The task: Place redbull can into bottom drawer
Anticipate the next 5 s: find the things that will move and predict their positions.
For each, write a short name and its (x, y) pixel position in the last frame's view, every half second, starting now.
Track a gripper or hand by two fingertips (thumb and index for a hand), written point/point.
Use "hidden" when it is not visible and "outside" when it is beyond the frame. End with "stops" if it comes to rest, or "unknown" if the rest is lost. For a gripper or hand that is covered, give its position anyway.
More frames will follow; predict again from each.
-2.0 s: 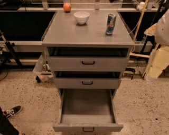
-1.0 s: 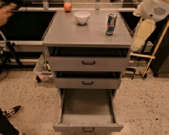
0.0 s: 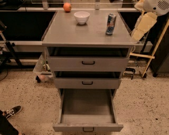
robot gripper with yellow fingers: (133, 41)/(135, 6) (125, 34)/(131, 7) (120, 31)/(127, 9) (119, 29)/(128, 9) (119, 27)/(130, 13) (119, 26)/(130, 18) (116, 27)/(126, 20) (107, 31)/(118, 24) (103, 27)/(112, 22) (101, 24)/(110, 18) (104, 23)/(111, 19)
human hand: outside outside outside (1, 38)/(4, 40) outside outside (0, 28)/(3, 28) (3, 22)/(14, 21) (5, 13)/(19, 16) (1, 26)/(14, 26) outside

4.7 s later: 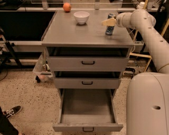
Red Bull can: (111, 24) (112, 24) (117, 21) (126, 15) (133, 17) (131, 21) (131, 34) (131, 54) (130, 80) (129, 81) (122, 89)
robot gripper with yellow fingers: (102, 23)/(110, 18) (104, 22)/(111, 19) (110, 19)/(115, 17) (119, 12)/(126, 10) (124, 14)/(136, 9) (123, 18)/(135, 12) (122, 31)/(135, 25) (123, 51)/(135, 46) (123, 76)/(134, 72) (122, 78)/(133, 73) (116, 85)/(126, 82)

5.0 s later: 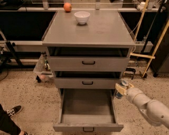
Red Bull can: (122, 89) (108, 103) (103, 108) (101, 109) (98, 108) (94, 108) (93, 108) (93, 108) (92, 110) (92, 111) (92, 112)
robot gripper with yellow fingers: (116, 85)/(126, 82) (103, 99)/(112, 96) (98, 105)/(106, 102) (96, 105)/(105, 102) (94, 104)/(102, 102) (90, 105)/(98, 103) (89, 105)/(97, 103) (88, 105)/(97, 103) (87, 106)/(99, 102) (84, 108)/(102, 102) (87, 107)/(107, 101)

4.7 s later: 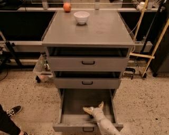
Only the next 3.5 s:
robot gripper with yellow fingers: (83, 108)/(103, 102) (89, 106)/(110, 100) (94, 104)/(117, 98) (100, 99)/(127, 95) (102, 95)/(132, 90) (103, 91)/(134, 86) (114, 79)/(148, 69) (136, 56)/(158, 51)

